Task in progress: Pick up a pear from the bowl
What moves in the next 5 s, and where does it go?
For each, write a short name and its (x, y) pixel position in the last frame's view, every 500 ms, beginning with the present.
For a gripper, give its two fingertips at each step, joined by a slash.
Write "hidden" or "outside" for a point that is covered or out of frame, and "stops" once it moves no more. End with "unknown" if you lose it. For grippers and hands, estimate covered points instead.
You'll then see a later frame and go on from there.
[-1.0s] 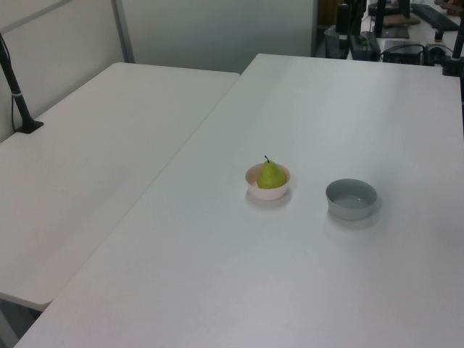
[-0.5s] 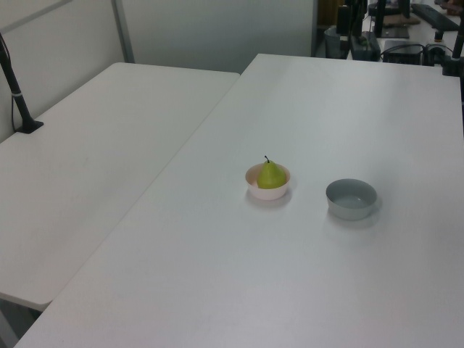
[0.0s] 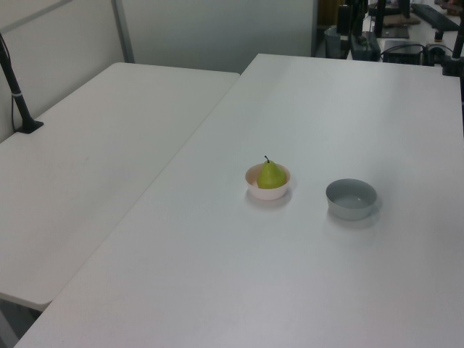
gripper: (357, 36)/(346, 50) (356, 36)/(346, 50) (341, 41)/(334, 55) (316, 69)/(311, 83) (299, 101)/(293, 116) (288, 129)/(281, 147) (284, 148)/(273, 167) (281, 154)/(269, 172) (278, 161)/(265, 178) (275, 166)/(263, 183) (276, 168)/(264, 186)

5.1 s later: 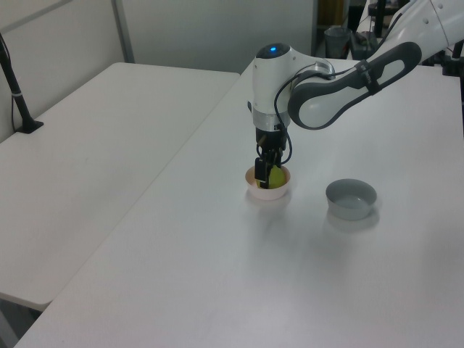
green pear: (271, 176) (268, 174) (266, 164) (271, 124) (280, 108) (288, 109) (282, 130) (280, 137) stops
gripper: (276, 169)/(265, 187) (275, 170)/(265, 186) (271, 158)/(260, 174) (277, 116)/(265, 131) (286, 101)/(276, 115) (293, 102)/(286, 116) (287, 124)/(281, 139) (286, 131)/(279, 145) (286, 128)/(278, 145) (291, 102)/(283, 118) (318, 65)/(310, 81)

